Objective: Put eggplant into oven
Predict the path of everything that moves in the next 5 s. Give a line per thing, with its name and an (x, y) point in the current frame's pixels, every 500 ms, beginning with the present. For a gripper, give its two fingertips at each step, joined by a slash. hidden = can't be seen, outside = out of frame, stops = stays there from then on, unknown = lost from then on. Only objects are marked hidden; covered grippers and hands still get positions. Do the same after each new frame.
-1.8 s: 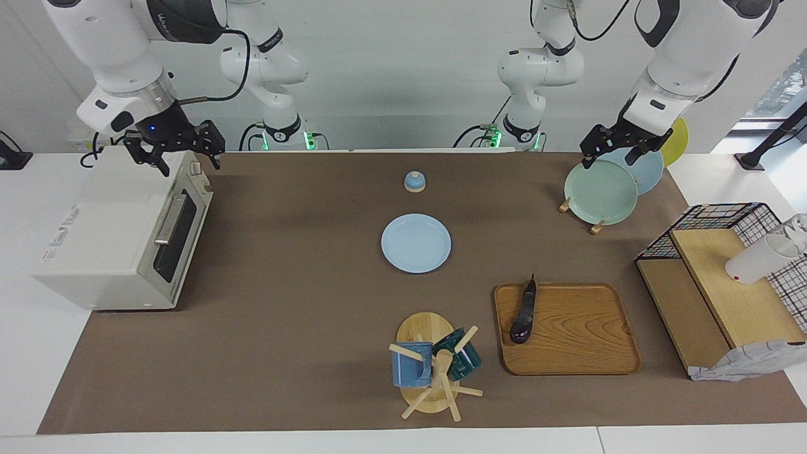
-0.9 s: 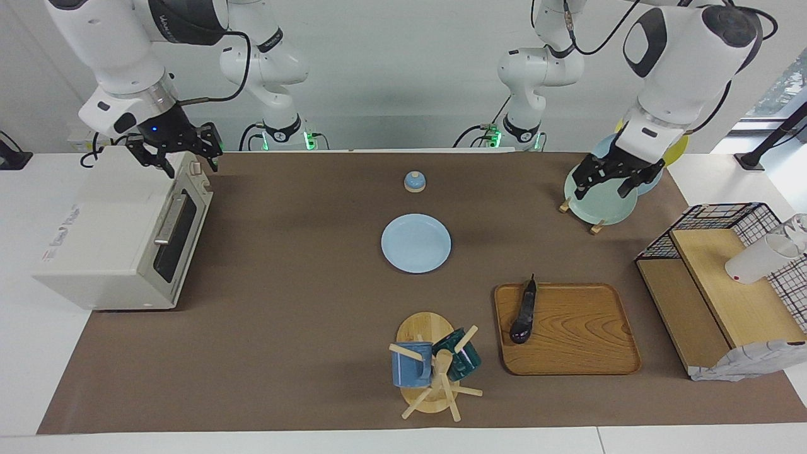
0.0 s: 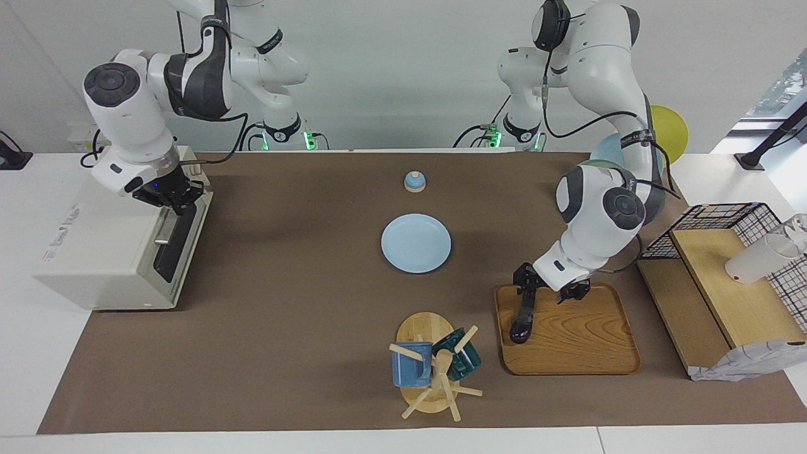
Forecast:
dark purple eggplant: (523, 314) (523, 314) (523, 314) (523, 314) (525, 315) (528, 301) (490, 262) (446, 240) (419, 239) (412, 240) (411, 241)
oven door with glass window: (178, 236) (178, 236) (178, 236) (193, 245) (209, 251) (217, 254) stops
robot's left gripper: (522, 293)/(558, 301) (516, 297)/(550, 309) (516, 299)/(544, 309) (520, 301)/(540, 308) (527, 303)/(537, 307) (529, 296)/(540, 300) (496, 245)/(507, 247) (419, 221)/(429, 222) (408, 232)/(417, 231) (408, 233)/(428, 232) (484, 238)/(520, 237)
robot's right gripper: (179, 212)/(179, 212) (173, 216)/(174, 216) (176, 217)/(176, 217) (222, 232)/(222, 232) (247, 255)/(248, 255) (258, 262)/(258, 262) (282, 252)/(283, 252) (260, 248)/(290, 244) (258, 249)/(295, 243) (260, 251)/(297, 245) (339, 234)/(376, 227)

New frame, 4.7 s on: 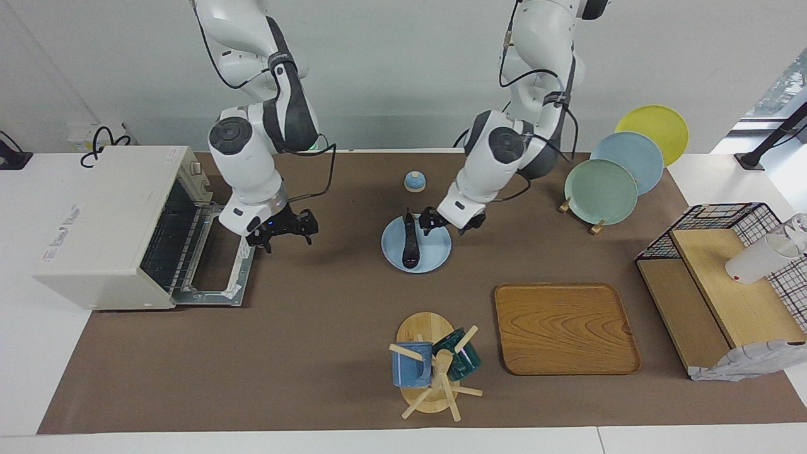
dark purple eggplant: (411, 241) (411, 241) (411, 241) (411, 241) (410, 241) (383, 245) (331, 254) (249, 252) (184, 249) (167, 247) (165, 245)
light blue plate: (416, 242) (416, 242) (416, 242) (416, 242) (414, 244) (388, 248) (337, 254) (258, 250) (196, 247) (179, 246) (180, 245)
robot's left gripper: (427, 235)/(457, 235) (507, 235)/(545, 234) (569, 212)/(609, 213) (585, 181)/(626, 180) (589, 181)/(630, 181) (589, 183)/(630, 183) (590, 183)/(631, 182) (593, 181)/(634, 179) stops
robot's right gripper: (270, 251)/(307, 243) (384, 225)/(421, 220) (434, 250)/(468, 248) (436, 253)/(457, 251) (442, 249)/(457, 247) (437, 249)/(439, 249) (392, 252)/(393, 252) (287, 242)/(288, 242) (226, 237)/(227, 237) (214, 238)/(215, 238) (210, 236)/(222, 235)

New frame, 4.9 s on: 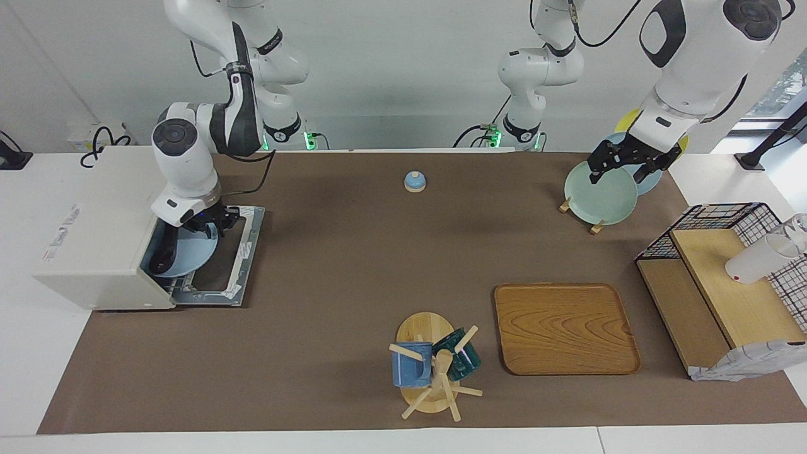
light blue plate: (180, 245) (180, 245) (180, 245) (180, 245) (180, 245) (180, 244) (172, 242) (153, 239) (145, 238) stops
oven door with glass window: (219, 255) (219, 255) (219, 255) (219, 255) (219, 255) (219, 254) (212, 251) (189, 241) (178, 236) stops
robot's right gripper: (211, 236)/(221, 235) (243, 239)/(245, 238) (272, 258)/(272, 258) (264, 258)/(265, 258) (258, 259)/(258, 259) (255, 259)/(255, 259) (249, 251)/(249, 251) (195, 225)/(195, 225) (170, 213)/(171, 213) (161, 191)/(190, 186) (160, 188)/(207, 180)

